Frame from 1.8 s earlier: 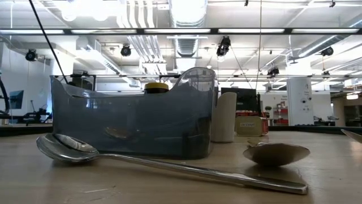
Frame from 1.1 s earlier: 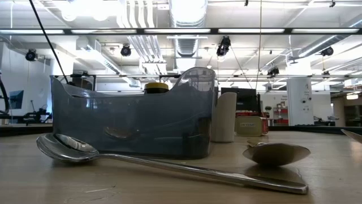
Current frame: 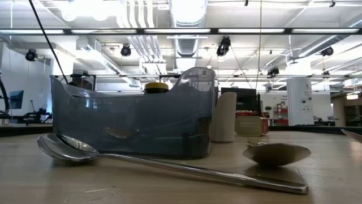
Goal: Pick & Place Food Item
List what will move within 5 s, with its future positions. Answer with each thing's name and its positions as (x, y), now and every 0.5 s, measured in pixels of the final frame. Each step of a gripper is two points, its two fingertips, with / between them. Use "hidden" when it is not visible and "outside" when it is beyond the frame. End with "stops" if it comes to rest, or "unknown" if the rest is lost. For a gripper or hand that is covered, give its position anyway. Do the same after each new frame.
dark snack packet: hidden hidden hidden hidden hidden (207, 78) (202, 96) (201, 102) hidden hidden hidden
robot's left gripper: outside outside outside (192, 13)/(195, 5) (202, 50)/(206, 44) (199, 78)/(204, 74) (203, 91)/(207, 87) (191, 108)/(194, 105) (183, 113)/(183, 110) (178, 115)/(179, 107) (177, 108)/(178, 100)

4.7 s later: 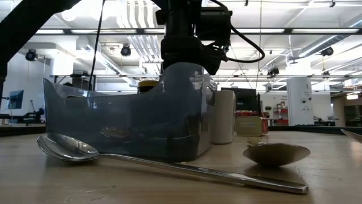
robot's left gripper: (177, 114)/(178, 107) (179, 99)/(181, 89) (144, 55)/(132, 37) (50, 64)/(8, 42) outside outside outside outside outside outside (10, 11)/(4, 8)

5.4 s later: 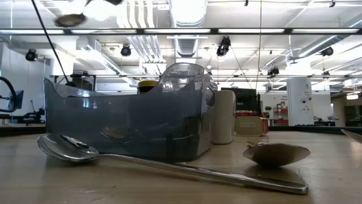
translucent gray bin: (131, 117) (131, 117) (127, 118) (127, 118) (117, 118) stops
teal-handled spoon: (85, 6) (126, 54) (141, 105) (141, 114) (131, 122) stops
robot's left gripper: outside (137, 59)/(134, 59) (147, 94)/(144, 95) (139, 111)/(136, 111) (128, 126)/(124, 126) (131, 126)/(123, 126) (132, 125)/(125, 125) (132, 121)/(121, 121) (144, 104)/(113, 101) (154, 47)/(144, 21) (130, 44)/(128, 24)

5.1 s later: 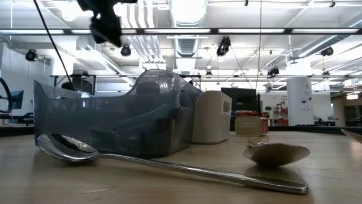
translucent gray bin: (115, 118) (115, 118) (120, 118) (156, 117) stops
teal-handled spoon: (132, 124) (132, 124) (135, 124) (174, 124) stops
orange-handled spoon: (357, 137) (357, 137) (357, 137) (357, 137) (357, 137) (357, 137) (357, 137) (357, 137) (356, 138) (355, 138) (353, 130)
robot's left gripper: (121, 45)/(117, 27) (37, 89)/(30, 83) (43, 101)/(39, 97) (72, 96)/(68, 90) (61, 67)/(57, 60) (78, 43)/(75, 35) (78, 42)/(76, 34) (91, 14)/(89, 3) (92, 14)/(89, 3) (91, 19)/(89, 9) (93, 21)/(91, 12)

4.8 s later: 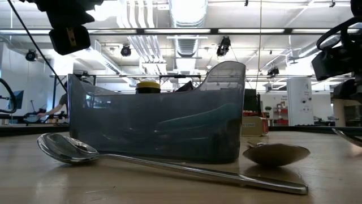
orange-handled spoon: (355, 138) (351, 117) (336, 95) (276, 71) (217, 48) (179, 50) (173, 90) (169, 119) (168, 125) (173, 122) (176, 129)
robot's left gripper: (91, 20)/(89, 10) (93, 22)/(91, 12) (93, 22)/(91, 12) (93, 30)/(92, 21) (98, 25)/(97, 18) (94, 18)/(92, 11) (87, 5)/outside (84, 10)/(82, 2) stops
robot's right gripper: outside outside (329, 87)/(329, 87) (213, 17)/(213, 17) (169, 18)/(169, 18) (147, 49)/(147, 49) (152, 94)/(152, 94) (160, 118)/(161, 118) (160, 123)/(160, 123) (156, 118)/(157, 118) (147, 108)/(162, 114)

